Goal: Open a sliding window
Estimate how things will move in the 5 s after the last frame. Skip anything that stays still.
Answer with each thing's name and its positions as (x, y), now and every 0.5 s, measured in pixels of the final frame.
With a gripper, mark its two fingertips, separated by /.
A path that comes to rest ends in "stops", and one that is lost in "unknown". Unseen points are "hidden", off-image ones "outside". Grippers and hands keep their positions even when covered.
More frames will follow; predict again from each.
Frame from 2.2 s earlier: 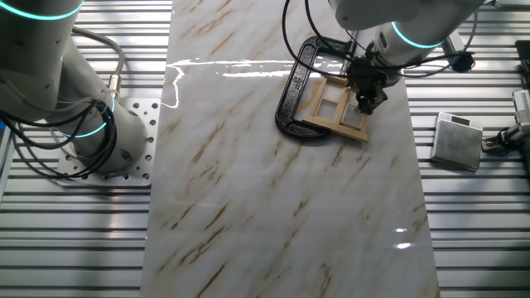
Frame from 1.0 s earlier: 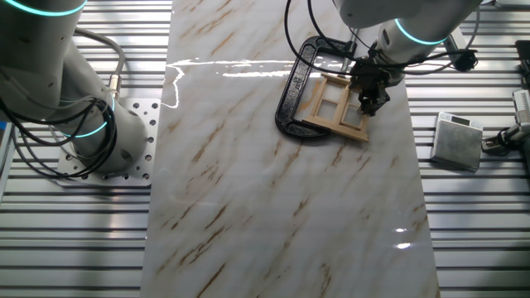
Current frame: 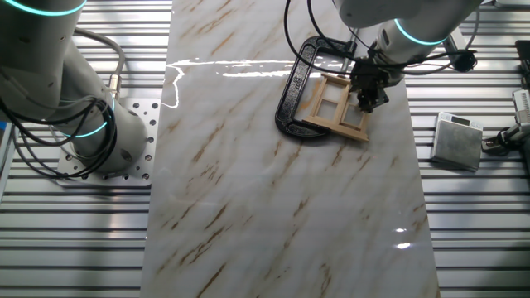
gripper: (352, 93)/(358, 109) (352, 93)/(357, 107) (353, 92)/(358, 105) (354, 90)/(359, 104) (354, 90)/(359, 103) (353, 91)/(359, 105) (355, 101)/(359, 107) (358, 107)/(358, 107) stops

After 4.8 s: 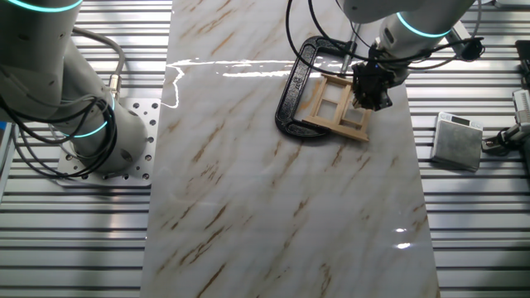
gripper: (357, 107)/(357, 107) (356, 107)/(356, 107) (357, 107)/(357, 107) (355, 113)/(355, 113) (355, 118)/(355, 118) (354, 113)/(353, 126) (356, 102)/(352, 125) stops

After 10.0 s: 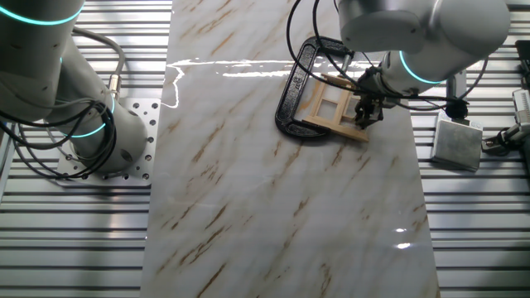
gripper: (357, 97)/(356, 119) (358, 92)/(357, 114) (358, 87)/(358, 109) (359, 85)/(358, 108) (357, 90)/(356, 113) (357, 92)/(355, 114) (356, 91)/(355, 114) (357, 90)/(356, 113) (357, 88)/(356, 111) (356, 88)/(357, 111) (353, 90)/(354, 113)

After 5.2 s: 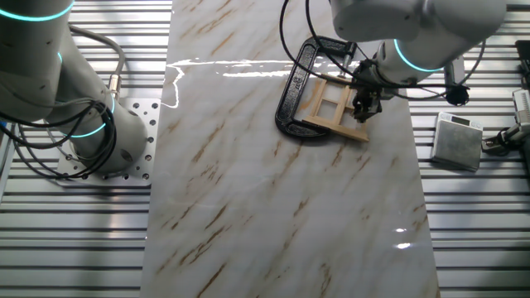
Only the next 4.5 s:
gripper: (350, 92)/(352, 115) (347, 93)/(352, 116) (345, 94)/(352, 116) (346, 94)/(353, 116) (346, 101)/(350, 111) (347, 103)/(350, 110) (352, 111)/(355, 118) (375, 143)/(376, 144) (383, 152)/(385, 156) (385, 156)/(389, 163)

